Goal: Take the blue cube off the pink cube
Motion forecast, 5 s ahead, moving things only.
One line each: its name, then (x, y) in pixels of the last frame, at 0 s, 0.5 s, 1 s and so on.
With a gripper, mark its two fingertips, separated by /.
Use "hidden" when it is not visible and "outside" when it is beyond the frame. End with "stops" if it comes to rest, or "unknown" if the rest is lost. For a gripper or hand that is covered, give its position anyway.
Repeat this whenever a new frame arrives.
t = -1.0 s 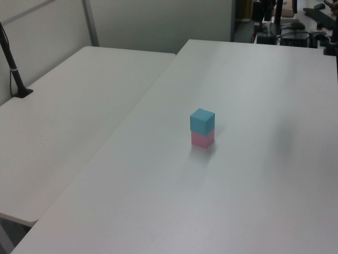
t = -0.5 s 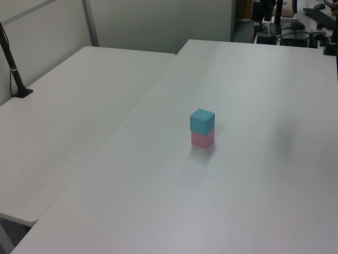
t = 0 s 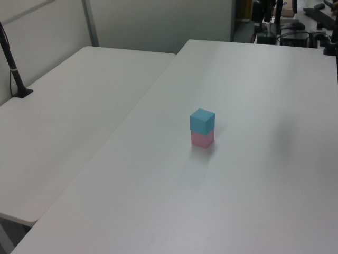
blue cube: (202, 122) (202, 122) (202, 122) (202, 122) (202, 122) (202, 122) (202, 122) (201, 120) (201, 104) (211, 94) (219, 89)
gripper: (267, 21)/(257, 32) (260, 30)/(256, 41) (237, 61)/(229, 72) (214, 93)/(201, 103) (208, 105)/(195, 115) (207, 110)/(194, 122) (208, 109)/(194, 122) (207, 116)/(197, 126) (204, 101)/(195, 108) (212, 90)/(208, 98) (220, 85)/(216, 93)

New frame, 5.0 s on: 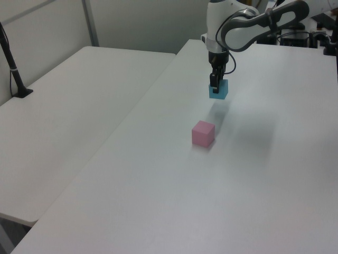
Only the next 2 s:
blue cube: (219, 89) (221, 90) (212, 92) stops
gripper: (220, 85)/(216, 93) (224, 85)/(220, 93) (215, 84)/(209, 93) (214, 78)/(207, 89) (229, 49)/(220, 59)

